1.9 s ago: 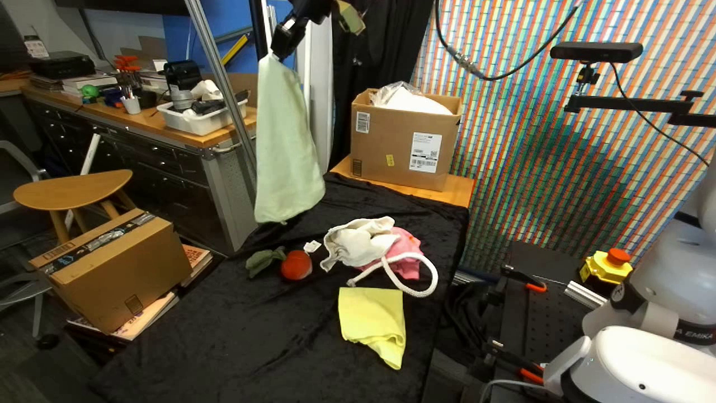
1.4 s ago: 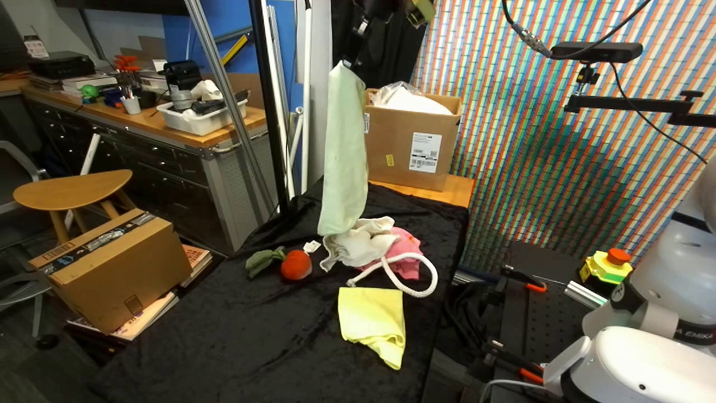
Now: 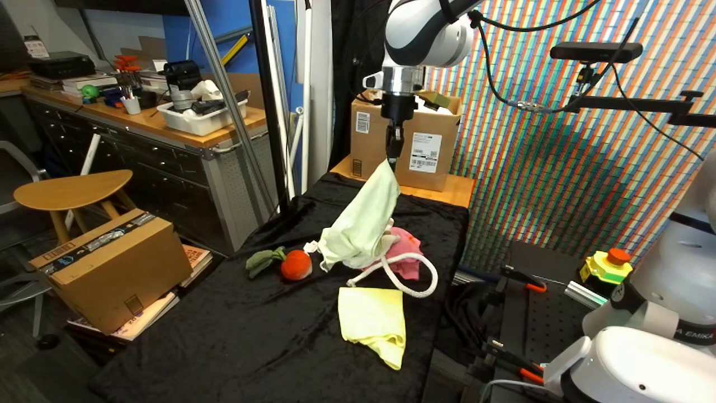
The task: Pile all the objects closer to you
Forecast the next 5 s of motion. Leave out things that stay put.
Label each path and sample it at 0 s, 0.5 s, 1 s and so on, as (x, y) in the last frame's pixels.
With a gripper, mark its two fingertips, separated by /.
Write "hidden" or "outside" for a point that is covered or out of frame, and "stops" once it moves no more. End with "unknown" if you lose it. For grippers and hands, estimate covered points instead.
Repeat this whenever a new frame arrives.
pale green cloth: (361, 224) (366, 231) (371, 247) stops
gripper: (391, 170)/(391, 170) (406, 179)/(407, 180) (404, 178)/(410, 187) (364, 175)/(373, 190) (315, 201)/(318, 220) (297, 225)/(285, 245) (297, 239)/(280, 260) (304, 245)/(286, 266) (304, 250)/(286, 271) (302, 254)/(290, 269) (296, 255)/(292, 259)

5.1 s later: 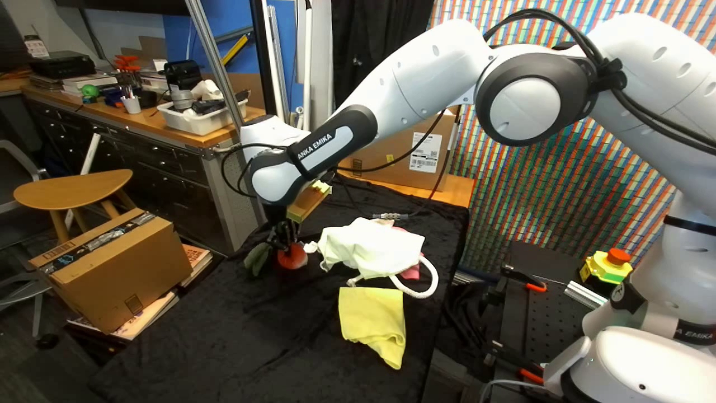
red plush radish with green leaves: (279, 256) (284, 230) (310, 217) (335, 213) (350, 219) (346, 230) (346, 237) (343, 245) stops
gripper: (294, 249)/(291, 253) (298, 222)/(295, 225) (325, 210)/(322, 213) (350, 205)/(349, 208) (365, 210)/(364, 213) (360, 224)/(359, 227) (362, 231)/(360, 235) (360, 242)/(358, 245) (357, 246)/(354, 249) (361, 240)/(351, 252) (359, 227)/(345, 245)

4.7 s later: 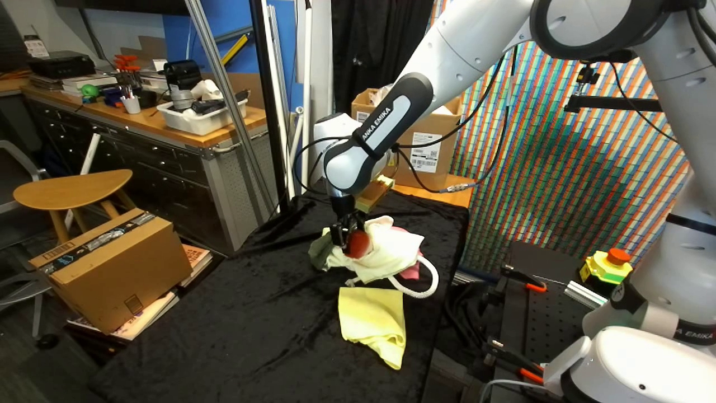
red plush radish with green leaves: (341, 246) (341, 246) (341, 246) (341, 246) (340, 252) (335, 275) (333, 288) stops
gripper: (361, 235)/(348, 252) (357, 221)/(343, 238) (354, 216)/(343, 234) (356, 216)/(350, 236) (364, 241)/(364, 265) (363, 272)/(365, 301) (366, 278)/(367, 308) (369, 285)/(368, 316) (371, 315)/(369, 350) (382, 324)/(379, 359) (386, 322)/(382, 357)

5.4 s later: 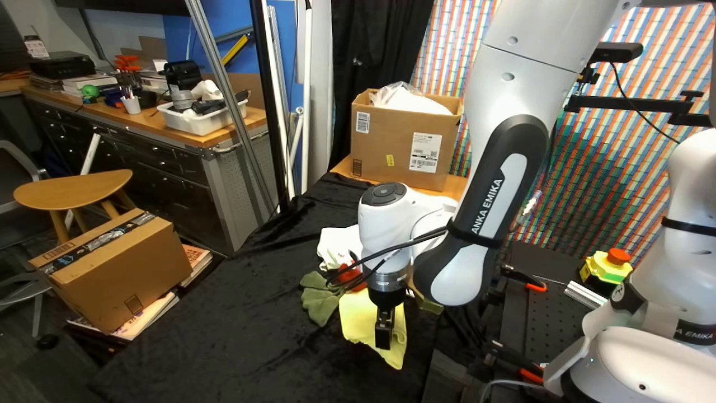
yellow cloth: (375, 321) (375, 321) (375, 321) (375, 321) (375, 321) (373, 316) (371, 308) (362, 274) (356, 238) (362, 221) (366, 239)
gripper: (389, 311)/(385, 346) (394, 306)/(390, 342) (395, 307)/(391, 342) (395, 308)/(391, 343) (395, 323)/(393, 340) (390, 327)/(390, 330) (361, 281)/(360, 284) (353, 221)/(351, 223) (356, 176)/(355, 177) (369, 159)/(367, 160) (374, 167)/(371, 169)

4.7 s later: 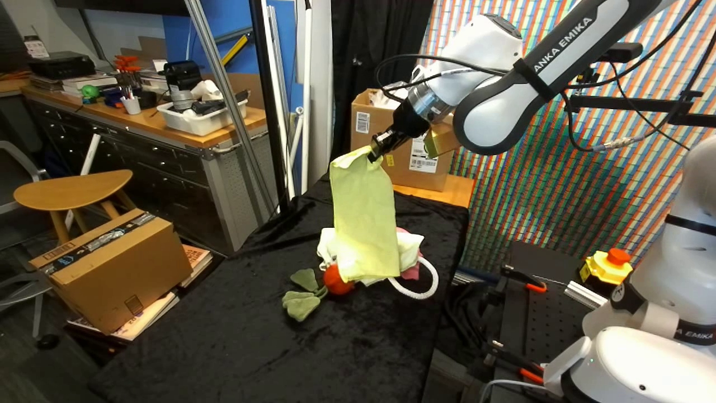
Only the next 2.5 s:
yellow cloth: (365, 217) (367, 250) stops
gripper: (372, 158)/(370, 159) (375, 173)/(368, 177) (384, 180)/(366, 192) (403, 218)/(394, 241) (437, 195)/(440, 219) (454, 144)/(463, 163)

